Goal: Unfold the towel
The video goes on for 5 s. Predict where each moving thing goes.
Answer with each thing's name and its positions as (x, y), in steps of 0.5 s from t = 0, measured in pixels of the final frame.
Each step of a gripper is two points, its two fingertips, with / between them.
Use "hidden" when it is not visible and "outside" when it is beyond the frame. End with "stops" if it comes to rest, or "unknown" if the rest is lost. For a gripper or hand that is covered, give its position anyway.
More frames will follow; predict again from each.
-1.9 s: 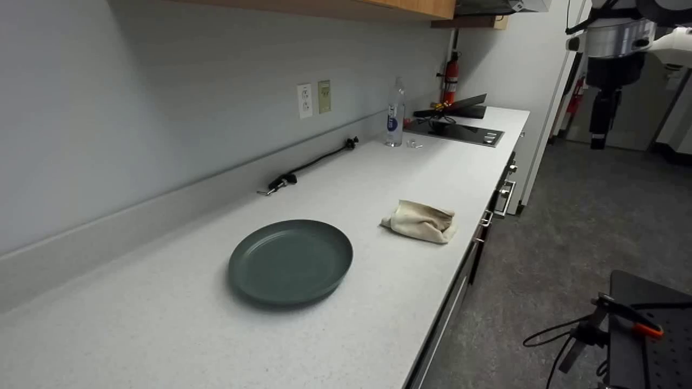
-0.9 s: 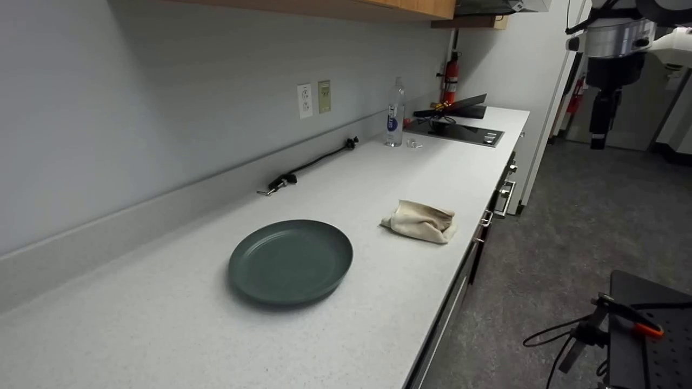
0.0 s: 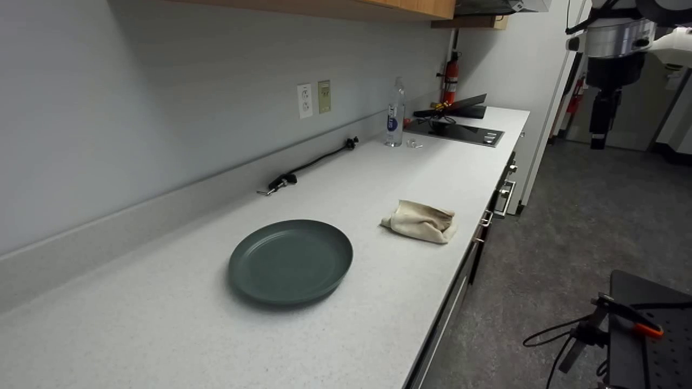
gripper: (605, 127)/(598, 146) (605, 127)/(598, 146) (605, 127)/(598, 146) (605, 127)/(598, 146) (605, 127)/(598, 146) (605, 127)/(598, 146) (605, 127)/(598, 146) (595, 71)/(587, 85) (586, 63)/(577, 78) (551, 83)/(545, 96) (502, 110)/(497, 124)

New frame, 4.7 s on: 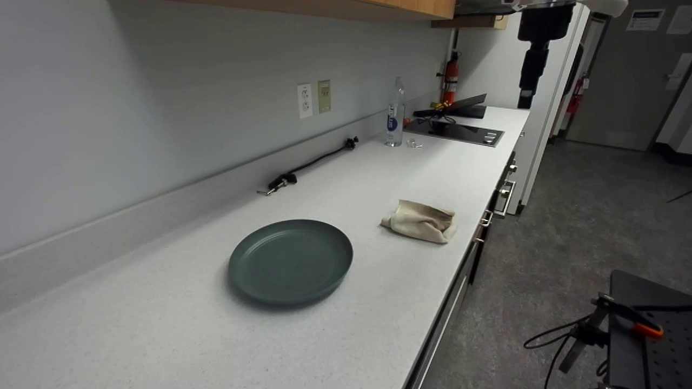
gripper: (529, 94)/(524, 107) (501, 110)/(496, 124) (493, 122)/(488, 137) (448, 150)/(445, 167) (427, 169)/(429, 185) (427, 175)/(428, 187) (426, 194)/(424, 210) (416, 194)/(411, 211) (412, 197)/(406, 212) (411, 206)/(407, 215) (410, 199)/(405, 214)

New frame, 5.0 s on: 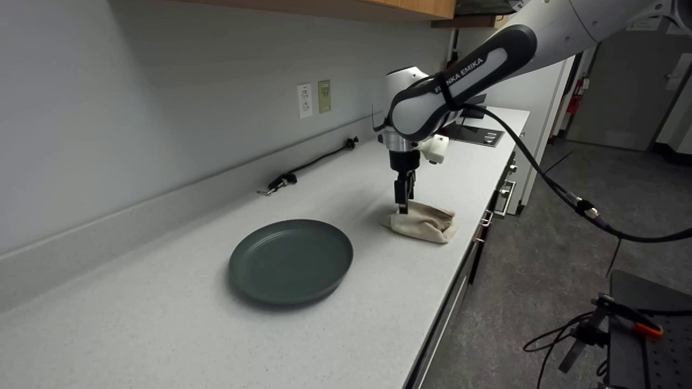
stained cream towel: (421, 221) (421, 221) (421, 222) (421, 216) (423, 194) (436, 166) (430, 151) (426, 143) (417, 145) (406, 148) (391, 188)
gripper: (410, 199)/(405, 214) (409, 202)/(405, 213) (408, 210)/(407, 212) (407, 195)/(407, 195) (425, 155)/(425, 155) (440, 122)/(440, 123) (445, 95)/(445, 95) (439, 80)/(439, 80) (426, 57)/(425, 57) (414, 70)/(414, 71) (392, 144)/(391, 145)

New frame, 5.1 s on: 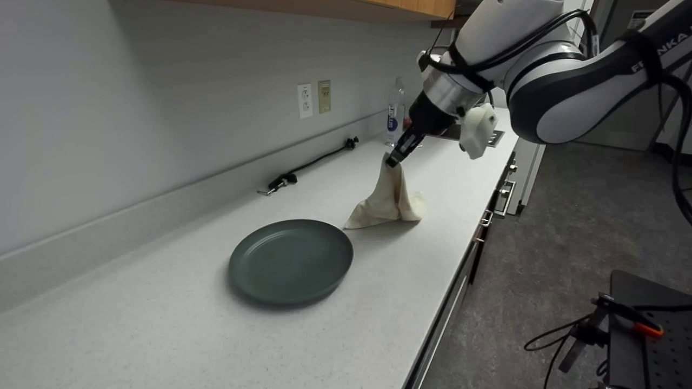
stained cream towel: (387, 201) (389, 233) (390, 240) stops
gripper: (390, 165)/(390, 165) (394, 225)/(393, 231) (421, 201)/(422, 221) (438, 197)/(438, 218) (442, 210)/(438, 227) (433, 208)/(427, 224) (434, 211)/(428, 227) (434, 211)/(429, 228) (431, 209)/(425, 226) (431, 215)/(428, 226) (433, 220)/(432, 221)

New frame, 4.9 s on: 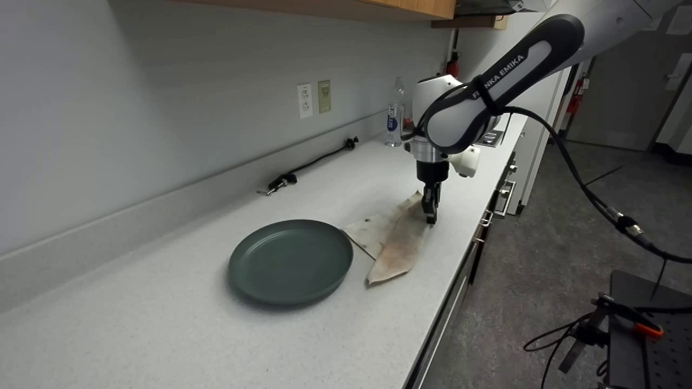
stained cream towel: (393, 238) (397, 228) (405, 197) (403, 192) (401, 188) (405, 188) (419, 196) (426, 202) stops
gripper: (433, 220)/(432, 223) (432, 203)/(432, 204) (430, 155)/(429, 156) (408, 132)/(408, 133) (398, 120)/(398, 121) (431, 152)/(431, 152) (452, 154)/(451, 155) (460, 151)/(450, 169) (442, 156)/(427, 179) (431, 174)/(417, 191) (409, 186)/(404, 192)

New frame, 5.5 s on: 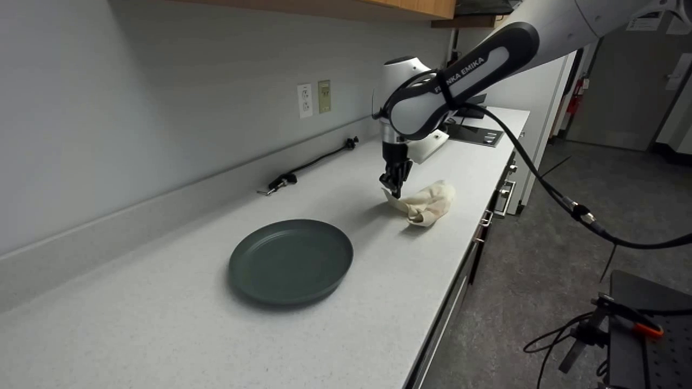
stained cream towel: (425, 204) (425, 204) (420, 205) (411, 206) (411, 206) (411, 206) (411, 206) (411, 206) (410, 206) (402, 207) (394, 209)
gripper: (397, 197)/(397, 197) (392, 206)/(392, 206) (381, 209)/(381, 209) (352, 202)/(352, 203) (346, 190)/(346, 190) (362, 182)/(361, 182) (379, 182)/(379, 182) (390, 204)/(390, 204) (389, 211)/(389, 211) (376, 210)/(376, 210) (352, 211)/(351, 212)

